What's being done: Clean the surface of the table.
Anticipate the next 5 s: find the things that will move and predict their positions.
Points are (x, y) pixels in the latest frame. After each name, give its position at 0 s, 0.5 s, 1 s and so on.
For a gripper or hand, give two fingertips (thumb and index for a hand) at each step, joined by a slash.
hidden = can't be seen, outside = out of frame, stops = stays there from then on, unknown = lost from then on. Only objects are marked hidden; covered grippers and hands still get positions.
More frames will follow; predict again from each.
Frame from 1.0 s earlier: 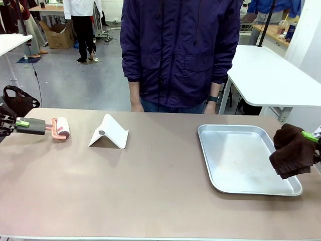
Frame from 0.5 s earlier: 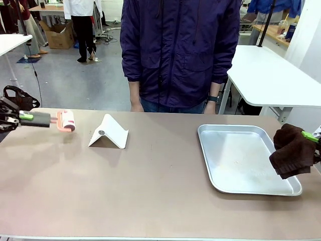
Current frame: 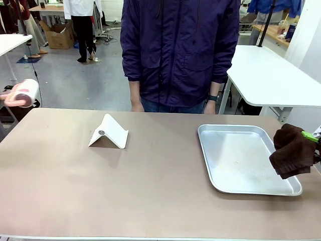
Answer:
pink lint roller with black handle: (15, 95) (6, 117) (5, 122) (6, 121) (7, 121) (24, 110) (78, 109) (107, 113) (113, 117) (114, 121) (115, 124)
dark brown cloth: (293, 151) (293, 151) (293, 151) (293, 151) (293, 151) (256, 139) (189, 132) (181, 142) (179, 145) stops
hand on the right: (205, 117)/(208, 122) (204, 117)/(207, 121) (202, 116)/(205, 120) (200, 115)/(203, 119) (198, 113)/(201, 118) (195, 112)/(198, 117) (196, 113)/(199, 118) (197, 114)/(200, 119) stops
robot's left gripper: outside outside outside outside outside outside (59, 98)/(57, 103) (99, 100)/(94, 104) (109, 104)/(104, 107) (108, 104)/(103, 107) (108, 111)/(103, 113)
robot's right gripper: (300, 138)/(302, 136) (300, 138)/(302, 136) (300, 138)/(302, 136) (300, 138)/(302, 136) (300, 138)/(302, 135) (261, 126)/(263, 124) (193, 119)/(193, 117) (180, 131)/(180, 130) (182, 135)/(182, 133) (182, 135)/(181, 134) (178, 134)/(177, 133)

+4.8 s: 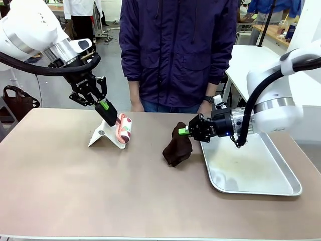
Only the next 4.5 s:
robot's left gripper: (108, 110)/(103, 112) (108, 112)/(103, 114) (108, 112)/(103, 115) (113, 108)/(95, 117) (112, 108)/(94, 116) (107, 102)/(86, 112) (91, 100)/(69, 112) (64, 111)/(49, 131) (45, 97)/(46, 122) (44, 93)/(47, 118)
robot's right gripper: (180, 134)/(179, 133) (175, 135)/(175, 133) (175, 134)/(175, 133) (180, 140)/(174, 127) (181, 141)/(174, 127) (189, 147)/(178, 134) (196, 141)/(185, 129) (215, 136)/(214, 119) (245, 132)/(256, 110) (246, 131)/(257, 109)

